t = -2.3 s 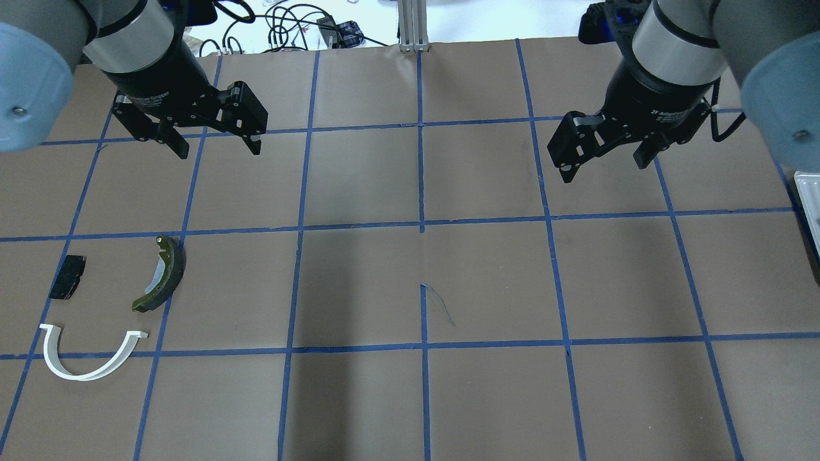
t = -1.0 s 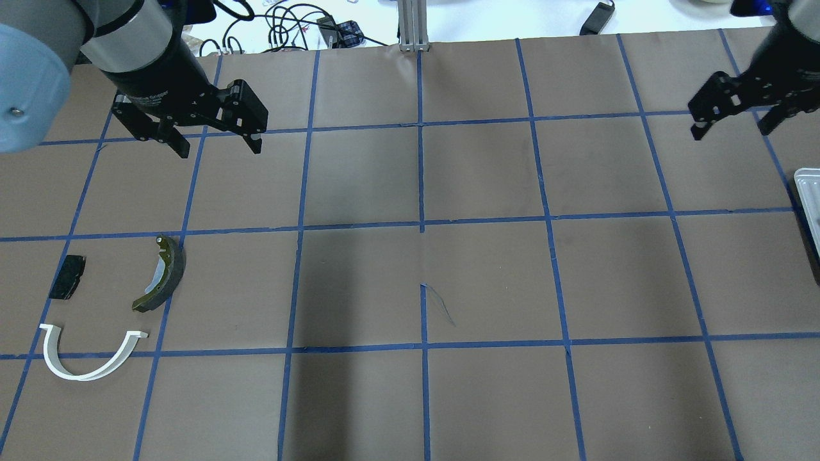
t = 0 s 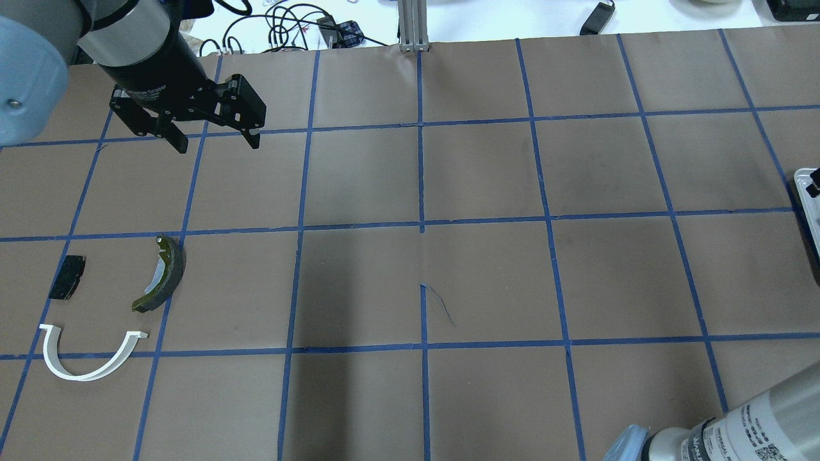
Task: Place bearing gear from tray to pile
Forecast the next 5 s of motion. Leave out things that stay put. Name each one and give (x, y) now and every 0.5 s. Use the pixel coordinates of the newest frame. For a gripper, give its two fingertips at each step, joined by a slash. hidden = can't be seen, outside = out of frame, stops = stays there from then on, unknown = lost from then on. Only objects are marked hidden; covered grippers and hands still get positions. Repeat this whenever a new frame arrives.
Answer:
robot's left gripper: (189, 148)/(255, 143) (192, 145)/(258, 140) (188, 140)/(256, 136) (185, 135)/(252, 131) stops
robot's right gripper: outside outside outside outside outside outside outside (697, 159)/(705, 158) (518, 180)/(526, 180) (421, 222)/(428, 223) (392, 248)/(399, 249)

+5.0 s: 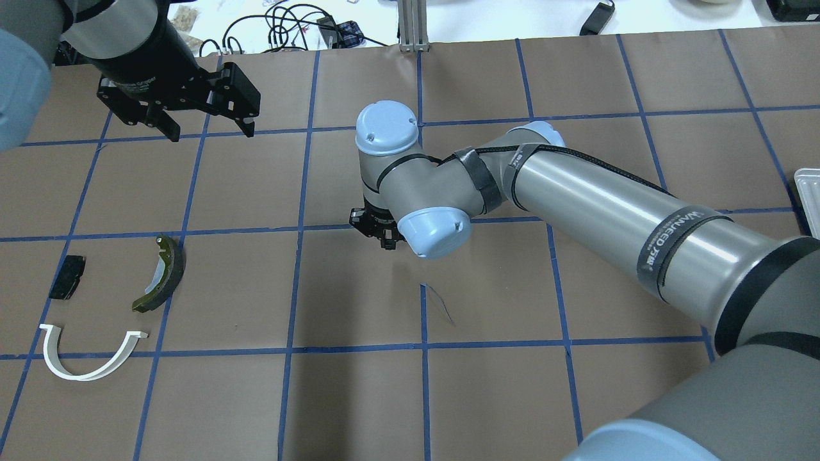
small black bearing gear: (387, 245) (384, 246) (380, 248) (378, 250) (378, 250) (378, 250) (378, 250) (365, 235) (304, 206) (192, 194) (120, 216)
robot's left gripper: (182, 135)/(250, 131) (193, 138)/(259, 133) (291, 184)/(344, 177) (346, 238)/(392, 235) (354, 253)/(398, 250) (357, 248)/(396, 246) (365, 245)/(389, 244) (366, 234)/(377, 234) (296, 191)/(308, 190) (184, 189)/(197, 189) (104, 218)/(115, 218)
robot's right gripper: (392, 248)/(399, 249) (414, 199)/(452, 204) (554, 151)/(606, 154) (734, 152)/(789, 152) outside outside outside outside outside outside outside

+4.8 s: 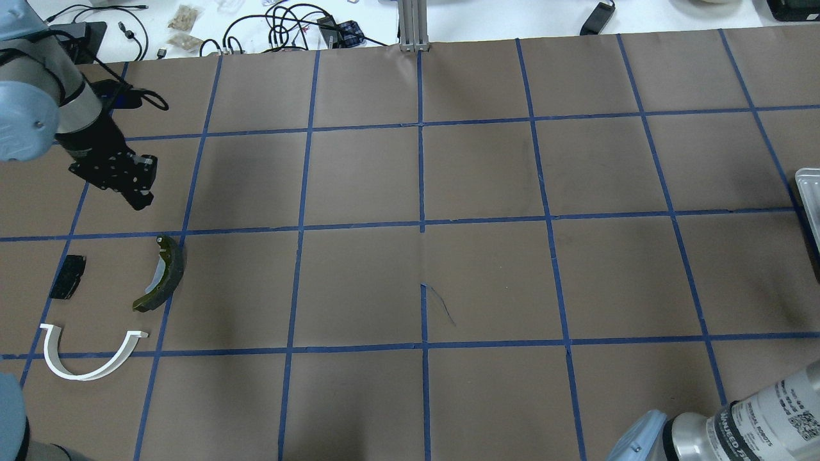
small black bearing gear: (138, 205) (101, 227) (103, 269) (105, 273) (105, 273) (105, 273) (105, 273) (105, 273) (105, 273) (105, 273) hidden
robot's left gripper: (135, 202)/(147, 202) (92, 234)/(103, 236) (99, 265)/(110, 266) (82, 250)/(117, 255) (73, 200)/(114, 207) (94, 166)/(149, 164) (125, 160)/(193, 150) (176, 168)/(243, 162) (199, 182)/(262, 177) (285, 201)/(341, 198) (354, 228)/(404, 223)
robot's right gripper: outside outside outside (773, 176)/(788, 172) (616, 184)/(631, 183) (483, 217)/(499, 219) (417, 257)/(432, 260) (406, 245)/(433, 251) (453, 177)/(503, 183) (534, 141)/(595, 143) (561, 152)/(629, 144)

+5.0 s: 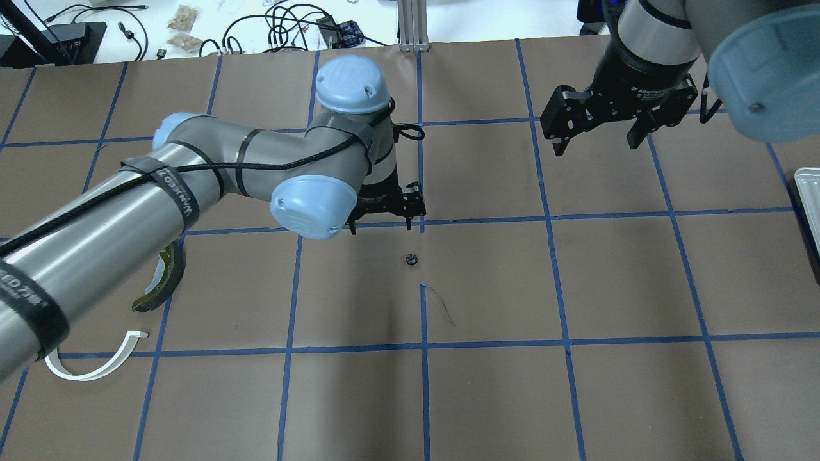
small black bearing gear: (411, 259) (411, 259) (411, 259) (411, 259) (411, 259) (402, 251) (361, 223) (257, 198) (175, 209) (146, 239) (123, 264)
robot's left gripper: (357, 229)/(407, 225) (387, 253)/(433, 251) (391, 263)/(434, 261) (397, 258)/(435, 256) (403, 261)/(422, 260) (400, 257)/(414, 256) (362, 227)/(377, 227) (253, 197)/(270, 196) (154, 214)/(171, 213) (124, 240)/(138, 241) (116, 268)/(129, 270)
robot's right gripper: (561, 151)/(629, 143) (564, 144)/(632, 134) (574, 144)/(642, 135) (578, 155)/(644, 149) (582, 141)/(651, 133) (582, 138)/(651, 130) (581, 141)/(650, 135) stops

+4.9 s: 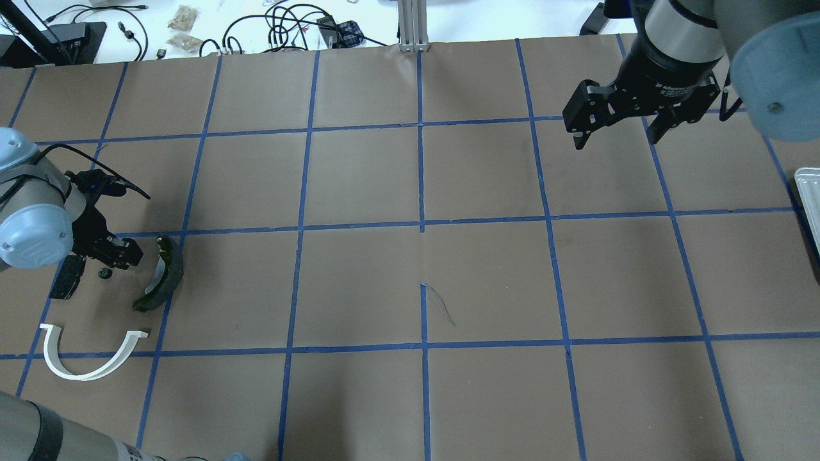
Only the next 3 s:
robot's left gripper: (117, 265)/(130, 268) (112, 268)/(127, 270) (84, 249)/(127, 257) (61, 208)/(110, 214) (114, 160)/(177, 158) (192, 159)/(258, 158) (187, 164)/(253, 166)

